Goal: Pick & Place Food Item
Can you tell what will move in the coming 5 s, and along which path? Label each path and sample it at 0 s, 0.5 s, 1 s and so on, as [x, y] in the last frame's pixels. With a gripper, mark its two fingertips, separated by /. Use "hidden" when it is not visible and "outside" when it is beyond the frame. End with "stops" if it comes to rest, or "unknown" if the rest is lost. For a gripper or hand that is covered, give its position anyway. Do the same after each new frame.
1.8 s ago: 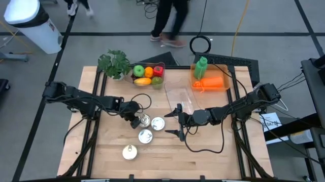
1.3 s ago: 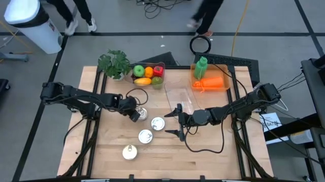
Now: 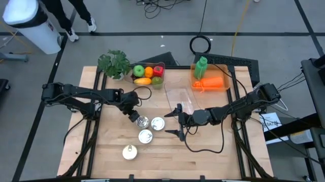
blue-label can with silver lid: [143, 123] [142, 119] [141, 115] [140, 112] [141, 112] [143, 109] [145, 108] [147, 106] [148, 105] stops
robot's left gripper: [134, 115]/[137, 118] [134, 116]/[137, 119] [130, 111]/[133, 113] [131, 107]/[132, 109] [136, 115]/[137, 117] [136, 113]/[142, 118] [137, 105]/[144, 113] [139, 103]/[145, 110] [140, 102]/[145, 109] [144, 100]/[146, 108] [144, 100]/[147, 108]

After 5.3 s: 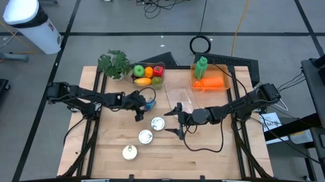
blue-label can with silver lid: [149, 104] [151, 102] [151, 102] [151, 103] [152, 108] [157, 116] [159, 119] [160, 119] [162, 114] [170, 98] [174, 93]
robot's left gripper: [147, 103]/[148, 111] [145, 103]/[148, 108] [145, 99]/[151, 106] [146, 101]/[153, 107] [147, 103]/[150, 108] [156, 113]/[155, 119] [158, 115]/[158, 121] [160, 118]/[159, 124] [156, 112]/[159, 127] [146, 103]/[149, 114] [148, 102]/[150, 112]
robot's right gripper: [164, 129]/[163, 116] [164, 129]/[163, 116] [164, 129]/[163, 116] [163, 129]/[163, 115] [164, 129]/[164, 116] [163, 128]/[163, 115] [162, 124]/[163, 112] [162, 123]/[162, 116] [161, 121]/[162, 114] [173, 95]/[175, 89] [175, 95]/[175, 89]

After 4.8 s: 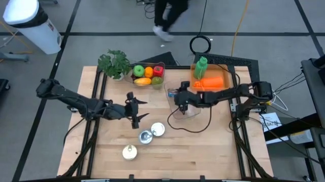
robot's left gripper: [148, 103]/[149, 113] [149, 103]/[150, 113] [149, 103]/[150, 113] [149, 103]/[150, 113] [149, 103]/[150, 113] [149, 103]/[150, 113] [149, 103]/[150, 113] [149, 103]/[150, 113] [149, 103]/[150, 113] [150, 110]/[149, 121] [135, 135]/[132, 144]
robot's right gripper: [175, 94]/[176, 89] [175, 96]/[176, 84] [173, 101]/[175, 89] [172, 109]/[174, 97] [171, 99]/[173, 87] [173, 100]/[173, 89] [174, 97]/[174, 92] [174, 99]/[173, 91] [174, 101]/[173, 89] [167, 104]/[169, 93] [165, 120]/[166, 108]

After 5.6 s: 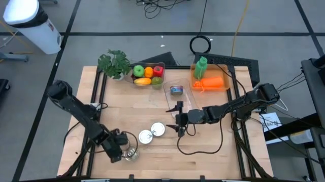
blue-label can with gold lid: [131, 154] [133, 148] [136, 142] [137, 138] [138, 138] [138, 138] [138, 137] [138, 136] [141, 132] [152, 124] [156, 119]
robot's left gripper: [122, 144]/[123, 153] [133, 145]/[134, 154] [127, 130]/[130, 138] [120, 120]/[124, 127] [131, 141]/[131, 147] [131, 136]/[132, 145] [129, 132]/[131, 142] [135, 132]/[136, 140] [138, 128]/[139, 135] [151, 120]/[152, 128] [154, 119]/[155, 127]
robot's right gripper: [165, 125]/[165, 112] [165, 125]/[165, 112] [165, 124]/[165, 112] [165, 124]/[165, 112] [166, 125]/[166, 112] [166, 125]/[166, 113] [166, 125]/[166, 113] [166, 125]/[166, 113] [165, 125]/[165, 113] [159, 128]/[159, 116] [159, 126]/[159, 114]

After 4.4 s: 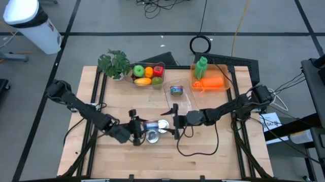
blue-label can with gold lid: [151, 125] [155, 120] [160, 114] [164, 108] [171, 100] [175, 95] [178, 93] stops
green-label can: [152, 136] [152, 136] [152, 136] [152, 136] [152, 136] [152, 136] [152, 136] [152, 136] [152, 136] [150, 133] [142, 117]
robot's left gripper: [149, 121]/[150, 129] [154, 119]/[154, 127] [156, 117]/[157, 125] [144, 110]/[144, 123] [146, 111]/[146, 121] [147, 111]/[148, 119] [147, 112]/[148, 121] [147, 113]/[148, 122] [147, 125]/[148, 132] [143, 121]/[147, 127] [133, 118]/[138, 123]
robot's right gripper: [160, 127]/[160, 115] [159, 127]/[159, 114] [158, 124]/[158, 117] [166, 108]/[167, 101] [173, 98]/[174, 93] [177, 99]/[178, 93] [177, 97]/[180, 86] [169, 106]/[172, 93] [166, 129]/[166, 115] stops

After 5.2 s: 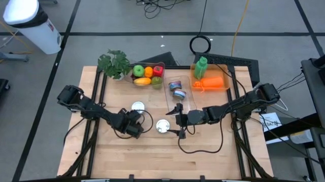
green-label can: [138, 108] [137, 108] [143, 112] [155, 134] [165, 148] [168, 155] [168, 152] [176, 106] [177, 91] [179, 99] [178, 100]
robot's left gripper: [133, 116]/[138, 121] [135, 112]/[136, 116] [141, 119]/[142, 123] [143, 131]/[143, 135] [143, 132]/[144, 135] [146, 133]/[146, 136] [146, 132]/[146, 135] [148, 132]/[148, 135] [149, 130]/[149, 133] stops
robot's right gripper: [166, 130]/[165, 115] [166, 130]/[165, 115] [166, 130]/[165, 115] [166, 130]/[165, 115] [170, 142]/[171, 127] [168, 165]/[169, 150] [167, 156]/[168, 149] [174, 109]/[176, 103] [176, 93]/[178, 88] [178, 101]/[179, 97] [177, 105]/[180, 99]

